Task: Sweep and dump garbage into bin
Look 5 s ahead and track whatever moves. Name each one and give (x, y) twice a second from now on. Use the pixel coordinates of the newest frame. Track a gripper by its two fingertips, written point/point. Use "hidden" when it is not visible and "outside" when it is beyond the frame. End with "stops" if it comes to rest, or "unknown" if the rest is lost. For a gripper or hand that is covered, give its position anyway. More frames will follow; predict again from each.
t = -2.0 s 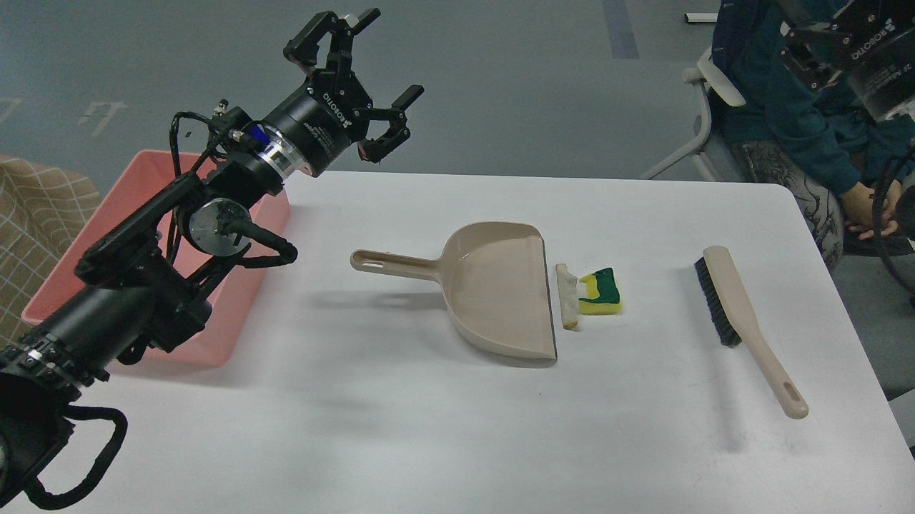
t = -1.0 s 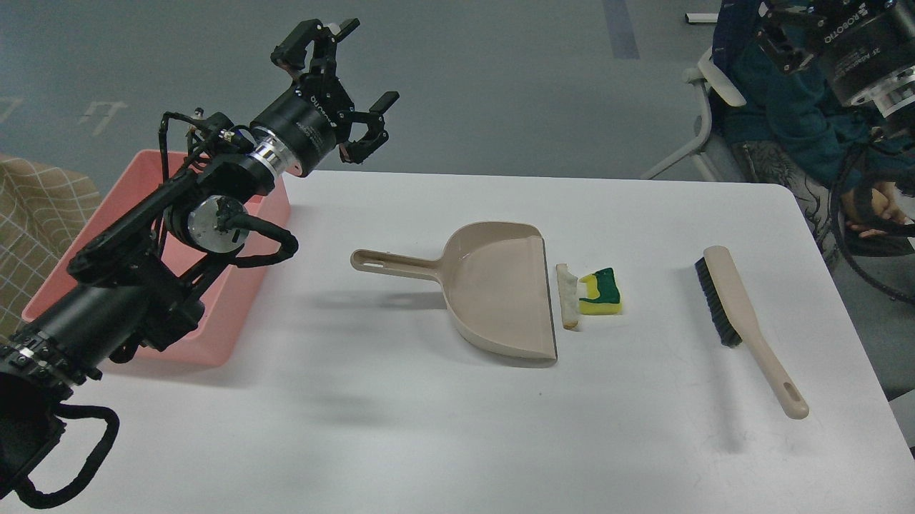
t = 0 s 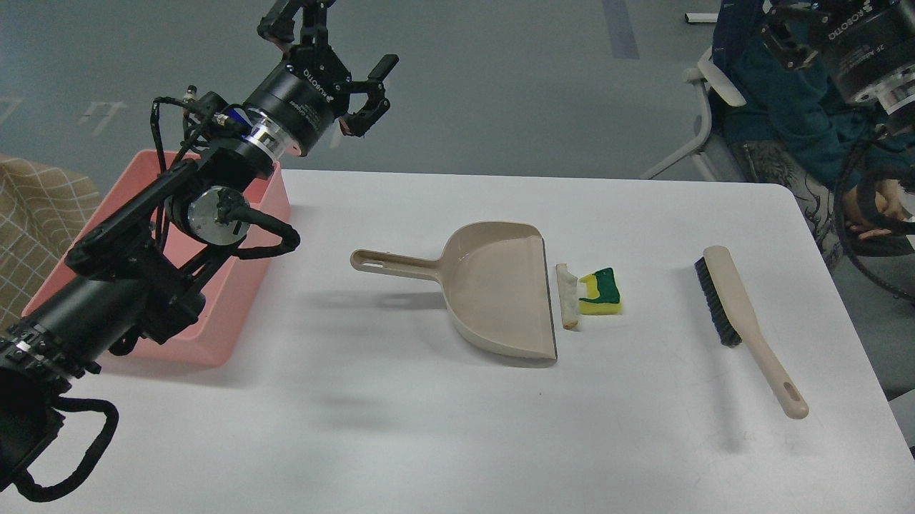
robot's left gripper: outside/(386, 52) outside/(394, 47) (373, 26)/(392, 98) (375, 146)/(361, 184) (370, 235)/(348, 260) (380, 252)/(359, 283) (374, 248)/(349, 279) (395, 243)/(371, 275) (395, 240)/(375, 267) (398, 245)/(382, 267) (392, 251)/(389, 255)
robot's right gripper: outside outside outside outside/(817, 22) outside/(826, 33) stops

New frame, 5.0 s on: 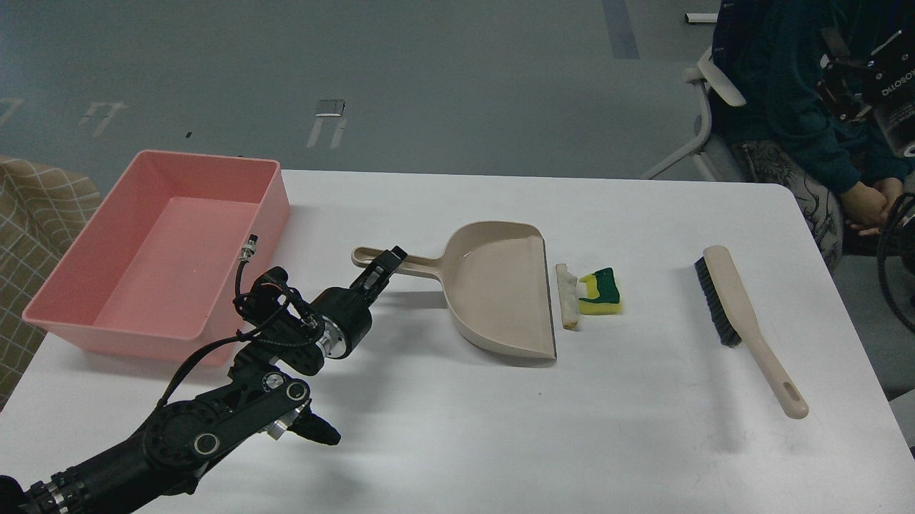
robot's left gripper: (390, 254)/(390, 254) (388, 255)/(388, 255) (394, 250)/(394, 250) (395, 243)/(395, 243) (399, 236)/(399, 236) (409, 237)/(409, 237) stops
robot's right gripper: outside/(830, 28) outside/(834, 25) outside/(857, 67) outside (886, 288)/outside (840, 339)/(886, 356) (791, 350)/(836, 365) (753, 366)/(791, 376) (749, 371)/(780, 379) (752, 376)/(778, 383) (759, 380)/(773, 384)

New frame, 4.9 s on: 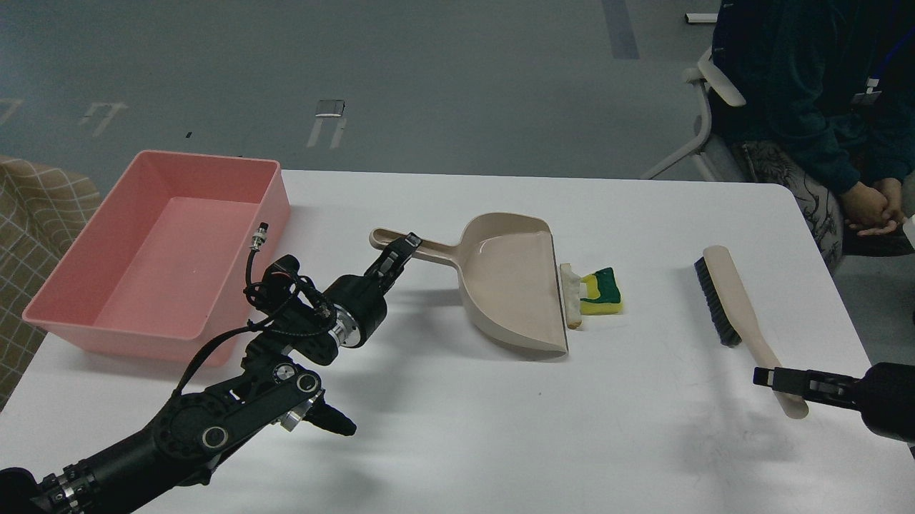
beige dustpan: (496, 277) (499, 276) (498, 277) (495, 277) (493, 277) (496, 268) (495, 233) (486, 182) (447, 128) (326, 53) (213, 94)
beige hand brush: (742, 318) (745, 308) (711, 306) (641, 311) (580, 293) (572, 246) (651, 206) (789, 176) (873, 172) (892, 196) (883, 205)
yellow-green sponge: (600, 291) (600, 291) (600, 291) (581, 285) (526, 287) (507, 281) (504, 245) (486, 190) (429, 138) (311, 61) (200, 104)
piece of white bread: (570, 296) (572, 296) (572, 296) (551, 294) (541, 297) (542, 282) (542, 236) (536, 178) (491, 121) (351, 46) (239, 91)
robot's left gripper: (406, 239)/(406, 239) (408, 239)/(408, 239) (408, 240)/(408, 240) (406, 240)/(406, 240) (404, 240)/(404, 240) (397, 239)/(397, 239) (391, 222)/(391, 222) (380, 190)/(380, 190) (334, 149)/(334, 149) (215, 91)/(215, 91) (62, 114)/(62, 114)
robot's right gripper: (757, 378)/(774, 382) (770, 385)/(770, 385) (754, 367)/(754, 367) (672, 378)/(672, 378) (612, 359)/(612, 359) (604, 315)/(604, 315) (691, 279)/(691, 279) (823, 251)/(823, 251) (882, 252)/(882, 252) (914, 280)/(914, 280) (894, 287)/(894, 287)

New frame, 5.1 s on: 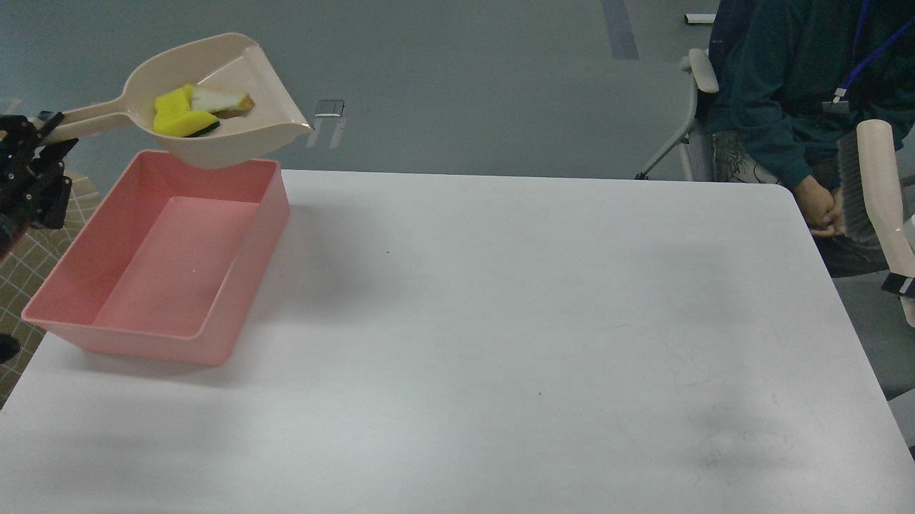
beige dustpan: (196, 104) (132, 138) (91, 159) (70, 137) (80, 55) (270, 101) (459, 146) (520, 188) (495, 209) (495, 236) (484, 266)
beige hand brush: (881, 206) (872, 204) (870, 203) (866, 203) (864, 202) (848, 210) (831, 217) (824, 222) (813, 227) (807, 230) (803, 234)
yellow-green sponge: (183, 114) (113, 143) (89, 166) (187, 225) (186, 250) stops
piece of white bread: (222, 101) (153, 136) (130, 166) (223, 226) (243, 240) hidden hidden hidden (243, 240) stops
robot's left gripper: (45, 122)/(45, 122) outside outside outside outside outside (343, 107)/(343, 107) (402, 174)/(402, 174) (379, 211)/(379, 211) (381, 211)/(381, 211) (380, 238)/(380, 238)
robot's right gripper: (893, 287)/(893, 287) (885, 286)/(885, 286) (881, 284)/(881, 284) (879, 284)/(879, 284) (876, 284)/(876, 284) (863, 292)/(863, 292) (843, 296)/(843, 296) (840, 299)/(840, 299) (827, 301)/(827, 301) (820, 305)/(820, 305) (819, 309)/(819, 309)

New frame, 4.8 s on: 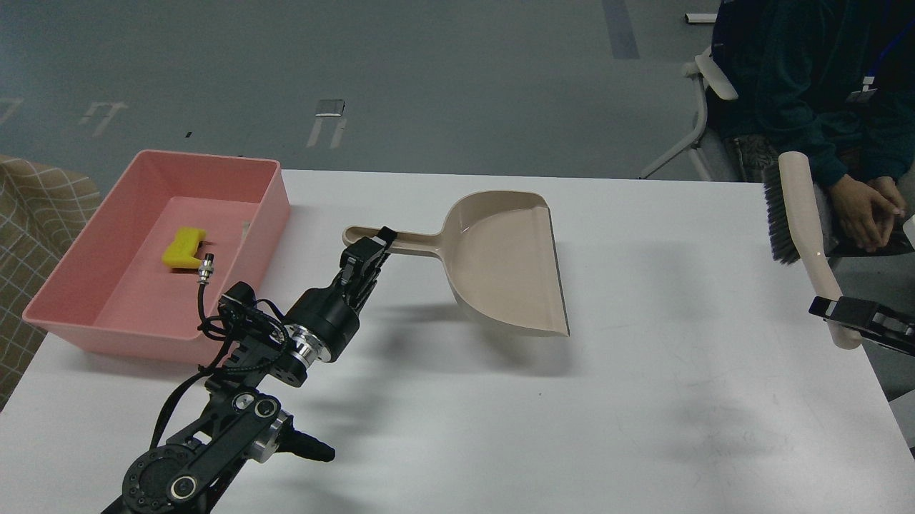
beige dustpan: (488, 260) (477, 279) (473, 286) stops
beige hand brush: (803, 234) (803, 234) (803, 234) (801, 240) (768, 275) (713, 308) (705, 313) (697, 323) (691, 329) stops
robot's left gripper: (384, 234)/(384, 234) (374, 251)/(374, 251) (382, 246)/(373, 269) (382, 250)/(369, 282) (392, 283)/(379, 315) (386, 266)/(381, 303) (380, 267)/(382, 307) (376, 258)/(383, 301) (356, 230)/(369, 276) (307, 55)/(341, 117) outside
robot's right gripper: (819, 309)/(819, 309) (818, 309)/(818, 309) (818, 309)/(818, 309) (818, 310)/(818, 310) (790, 345)/(790, 345) (747, 380)/(747, 380) (735, 379)/(735, 379) (723, 373)/(758, 385) (784, 334)/(827, 351) outside outside

